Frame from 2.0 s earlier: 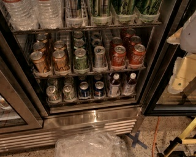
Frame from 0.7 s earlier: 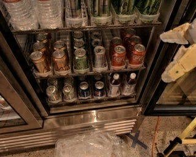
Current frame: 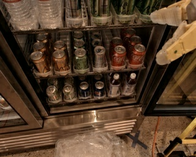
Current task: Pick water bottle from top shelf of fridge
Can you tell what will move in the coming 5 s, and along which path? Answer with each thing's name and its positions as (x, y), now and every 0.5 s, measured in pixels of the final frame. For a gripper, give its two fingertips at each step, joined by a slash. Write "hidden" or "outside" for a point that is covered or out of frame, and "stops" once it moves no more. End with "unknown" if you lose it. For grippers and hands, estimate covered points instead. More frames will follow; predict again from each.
robot gripper with yellow fingers: (158, 61)/(151, 17) (146, 61)/(145, 16) (113, 64)/(125, 13) (75, 61)/(103, 5) (55, 59)/(91, 2) (46, 57)/(84, 0) (32, 56)/(75, 0) (27, 56)/(74, 6) (18, 51)/(69, 4) (8, 45)/(64, 0) (11, 48)/(66, 7)

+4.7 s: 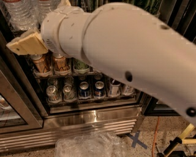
robot gripper with yellow fingers: (7, 45)/(64, 0) (13, 49)/(68, 10) (15, 48)/(71, 13) (17, 44)/(73, 12) (17, 37)/(67, 11) (15, 29)/(58, 8) (17, 26)/(56, 7) (22, 25)/(59, 6) (24, 21)/(59, 3) (24, 16)/(58, 0) (23, 12)/(58, 0)

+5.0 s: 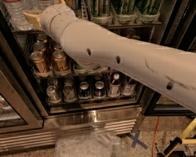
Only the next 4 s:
clear plastic water bottle: (49, 13) (49, 13) (47, 12) (46, 12) (46, 12) (44, 8) hidden hidden (36, 4)
robot gripper with yellow fingers: (23, 12)/(58, 0) (27, 11)/(58, 0) (30, 9)/(56, 0) (32, 8)/(54, 0) (33, 7)/(54, 0) (31, 3)/(52, 0) (25, 1)/(48, 0) (20, 1)/(44, 0) (17, 5)/(43, 0)

